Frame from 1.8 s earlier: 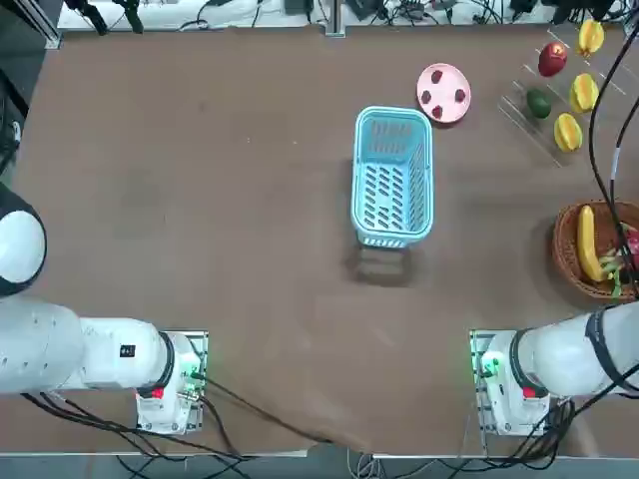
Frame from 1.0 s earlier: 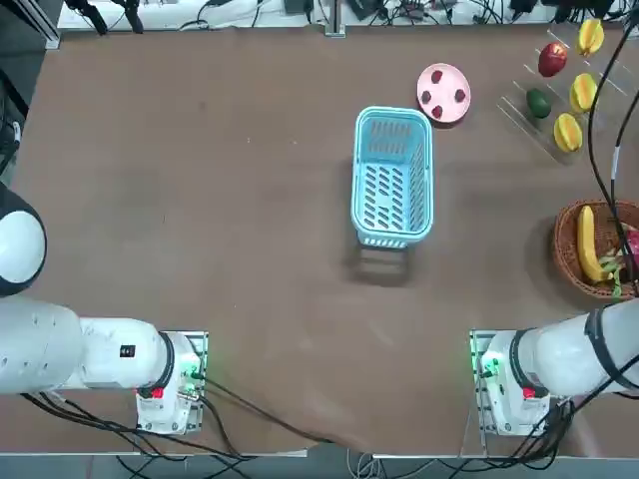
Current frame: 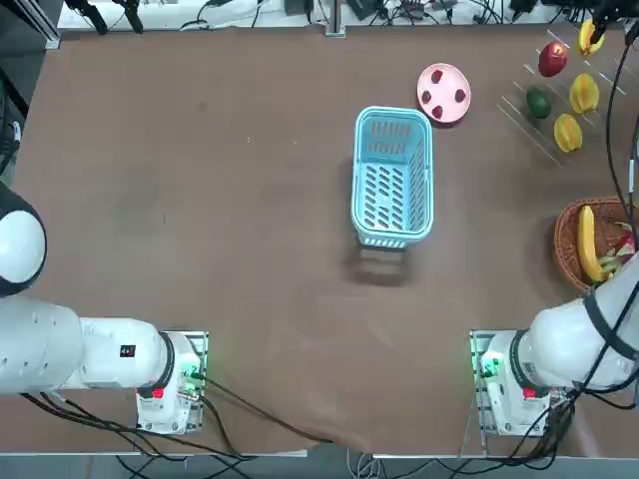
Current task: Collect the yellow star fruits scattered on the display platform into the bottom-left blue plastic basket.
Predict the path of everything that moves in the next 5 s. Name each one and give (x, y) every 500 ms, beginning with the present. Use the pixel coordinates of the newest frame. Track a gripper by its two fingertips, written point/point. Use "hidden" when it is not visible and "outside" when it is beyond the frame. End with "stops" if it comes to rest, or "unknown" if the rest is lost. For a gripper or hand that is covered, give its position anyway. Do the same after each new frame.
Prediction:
yellow star fruit: (590, 37) (590, 37) (590, 37) (590, 37) (590, 37) (590, 37) (590, 37) (592, 38) (591, 37) (568, 29) (498, 49)
right gripper: (593, 42)/(627, 42) (594, 33)/(626, 38) (595, 24)/(625, 35) (594, 21)/(622, 35) (589, 24)/(615, 38) (587, 27)/(613, 41) (587, 30)/(609, 43) (589, 35)/(599, 43) (588, 34)/(598, 42) (565, 24)/(575, 31) (494, 41)/(504, 47)

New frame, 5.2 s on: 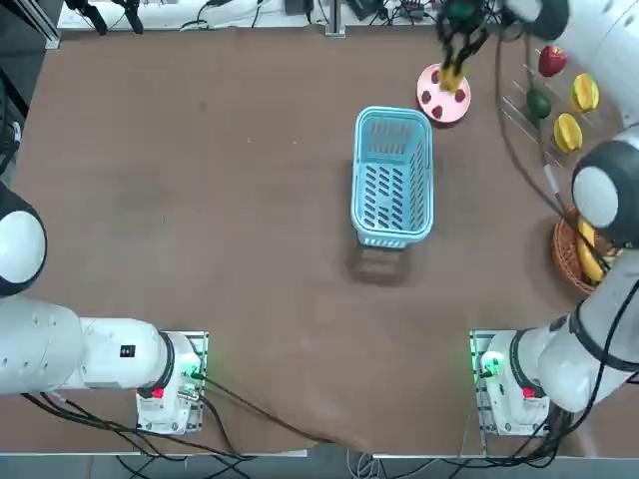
yellow star fruit: (451, 76) (423, 125) (408, 171) (396, 205) (395, 217) stops
right gripper: (446, 68)/(456, 73) (418, 119)/(428, 124) (404, 159)/(417, 165) (401, 150)/(423, 159) (424, 100)/(452, 116) (484, 59)/(512, 75) (545, 59)/(575, 66) (571, 73)/(600, 76) stops

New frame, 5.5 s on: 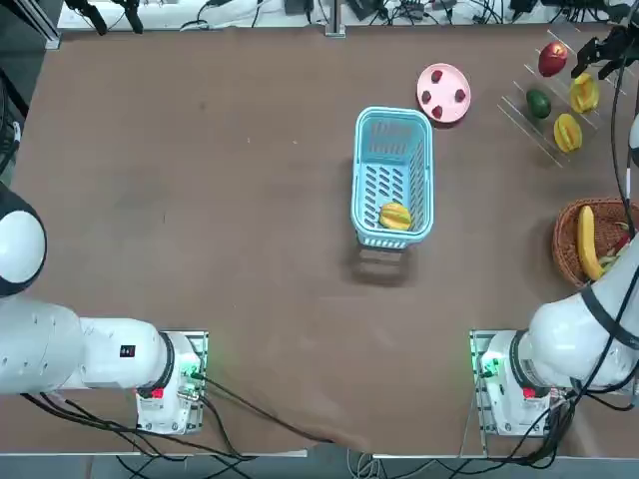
yellow star fruit: (584, 93) (584, 93) (582, 94) (580, 92) (575, 75) (526, 75) (470, 103) (418, 152) (388, 178) (378, 171) (376, 168)
right gripper: (573, 77)/(600, 78) (573, 81)/(597, 82) (576, 84)/(593, 84) (577, 83)/(590, 82) (573, 64)/(585, 64) (523, 61)/(536, 63) (466, 89)/(478, 92) (414, 140)/(426, 144) (398, 155)/(419, 164) (439, 112)/(466, 127) (485, 103)/(514, 114)

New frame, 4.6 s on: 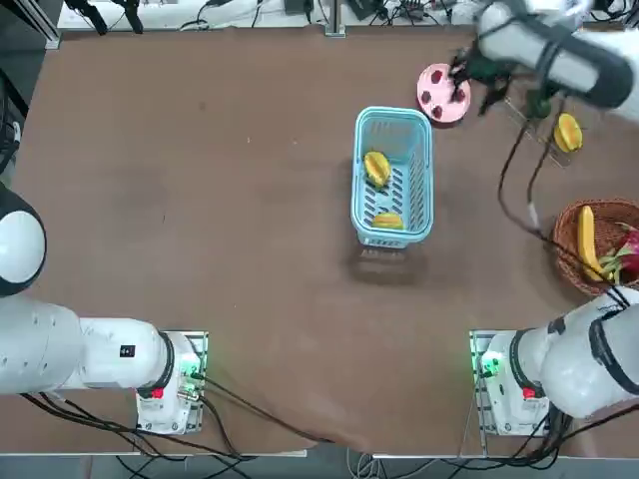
yellow star fruit: (568, 133) (568, 133) (568, 133) (568, 133) (568, 133) (568, 133) (568, 133) (567, 133) (568, 122) (555, 104) (501, 101)
right gripper: (452, 98)/(480, 114) (496, 105)/(525, 115) (540, 112)/(569, 115) (563, 119)/(592, 118) (565, 124)/(593, 124) (564, 128)/(591, 129) (564, 130)/(585, 130) (567, 131)/(581, 129) (568, 119)/(582, 118) (555, 97)/(568, 97) (499, 91)/(512, 93)

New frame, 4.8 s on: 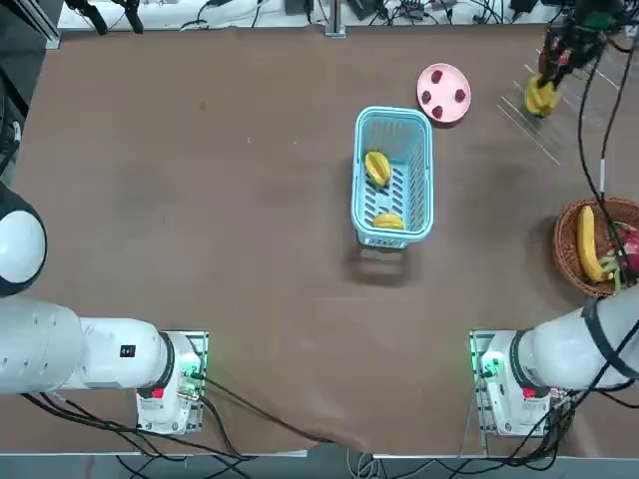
yellow star fruit: (541, 96) (460, 107) (404, 149) (400, 193) stops
right gripper: (540, 86)/(553, 88) (457, 96)/(470, 99) (400, 143)/(410, 148) (398, 152)/(419, 165) (439, 97)/(469, 112) (520, 65)/(557, 69) (564, 41)/(601, 45) (563, 22)/(598, 28) (551, 12)/(584, 18) (547, 8)/(579, 18) (545, 8)/(576, 20)

